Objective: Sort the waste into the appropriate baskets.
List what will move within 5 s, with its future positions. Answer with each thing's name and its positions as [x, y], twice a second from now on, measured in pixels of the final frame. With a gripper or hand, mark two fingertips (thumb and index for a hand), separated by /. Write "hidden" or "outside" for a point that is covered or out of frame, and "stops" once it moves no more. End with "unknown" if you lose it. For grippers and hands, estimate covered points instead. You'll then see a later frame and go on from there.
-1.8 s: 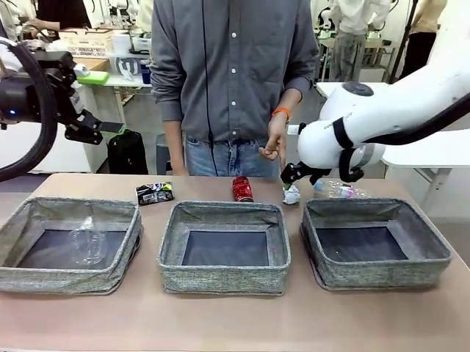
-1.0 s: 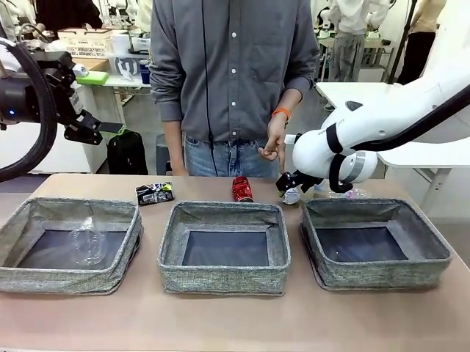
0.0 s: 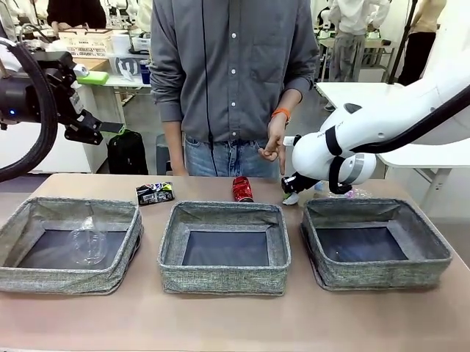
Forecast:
crumpled white paper: [291, 197] [291, 197] [311, 183] [325, 182] [309, 174] [284, 163] [267, 125] [252, 79] [240, 42] stops
hand on the right: [264, 154]/[282, 175] [264, 154]/[282, 175] [263, 154]/[280, 175] [267, 176]/[275, 187] outside outside outside outside outside outside outside
robot's right gripper: [293, 194]/[285, 195] [289, 194]/[288, 194] [306, 180]/[304, 181] [345, 176]/[342, 176] [303, 185]/[299, 185] [293, 175]/[290, 175] [236, 123]/[232, 123] [235, 90]/[230, 90] [247, 48]/[242, 49] stops

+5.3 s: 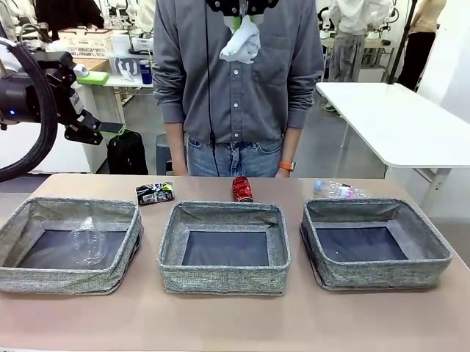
crumpled white paper: [241, 42] [241, 42] [241, 42] [241, 42] [243, 44] [292, 71] [372, 150] [383, 219] [375, 233] [372, 243] [374, 251]
hand on the right: outside [269, 176]/[276, 185] [292, 136]/[292, 147] [303, 156]/[320, 172] [309, 168]/[337, 187] [310, 169]/[337, 187] [309, 168]/[336, 187] [308, 168]/[335, 186] stops
robot's right gripper: [246, 50]/[241, 50] [246, 50]/[241, 50] [246, 50]/[241, 50] [246, 50]/[241, 50] [246, 50]/[241, 50] [289, 77]/[284, 77] [383, 166]/[379, 166] [386, 227]/[382, 226] [378, 233]/[374, 232] [392, 229]/[358, 220] [391, 226]/[357, 217]

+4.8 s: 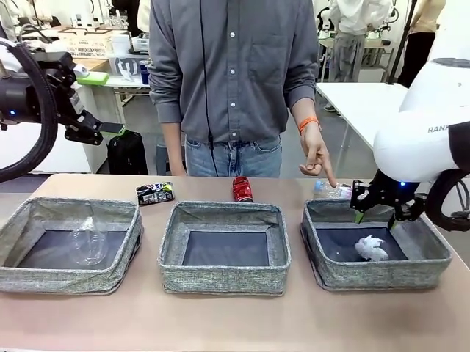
hand on the right: [308, 168]/[334, 186] [298, 166]/[320, 182] [263, 174]/[269, 177] outside outside outside [263, 177]/[270, 184] [304, 140]/[331, 148] [305, 148]/[326, 166] stops
robot's right gripper: [395, 227]/[355, 216] [390, 224]/[350, 212] [332, 166]/[301, 138] [301, 120]/[298, 69] [300, 117]/[292, 70] [302, 117]/[294, 70] [302, 117]/[293, 70] [302, 117]/[293, 70] [302, 117]/[293, 70] [308, 128]/[293, 91] [370, 142]/[339, 140]

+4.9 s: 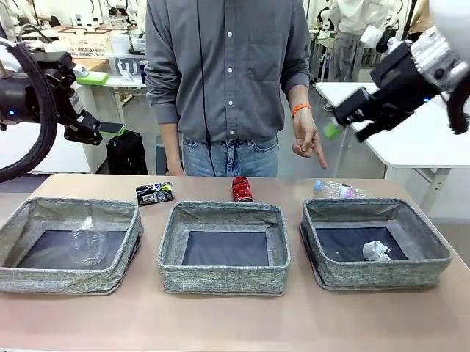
robot's right gripper: [354, 140]/[325, 133] [376, 145]/[347, 145] [399, 147]/[397, 168] [402, 136]/[402, 158] [385, 136]/[392, 160] [380, 147]/[376, 168] [375, 158]/[365, 176] [369, 159]/[359, 177] [366, 166]/[356, 183] [360, 174]/[350, 191] [357, 180]/[347, 196]

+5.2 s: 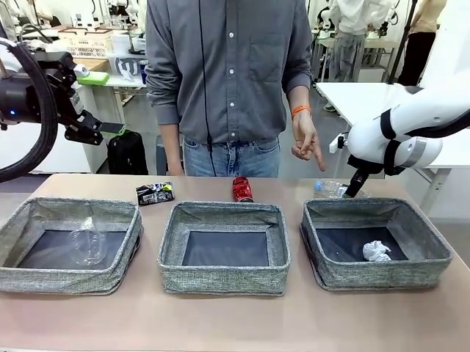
clear plastic bottle with blue cap: [342, 192] [342, 192] [342, 192] [343, 191] [346, 181] [353, 158] [360, 139] [357, 138] [318, 126] [313, 123] [306, 120]
robot's right gripper: [355, 181]/[345, 197] [351, 185]/[344, 195] [348, 188]/[343, 195] [347, 189]/[344, 192] [352, 180]/[350, 184] [397, 137]/[395, 141] [352, 138]/[350, 144] [367, 138]/[364, 143] [320, 123]/[315, 127] [320, 123]/[315, 127] [309, 120]/[302, 123]

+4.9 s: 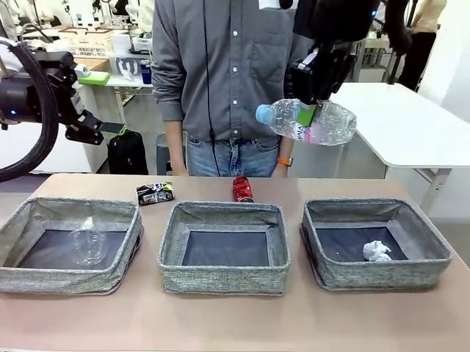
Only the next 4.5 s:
clear plastic bottle with blue cap: [308, 122] [295, 111] [248, 103] [244, 66] [244, 43] stops
robot's right gripper: [317, 122]/[311, 125] [296, 110]/[288, 112] [252, 101]/[241, 101] [245, 69]/[233, 69] [246, 46]/[233, 45] stops

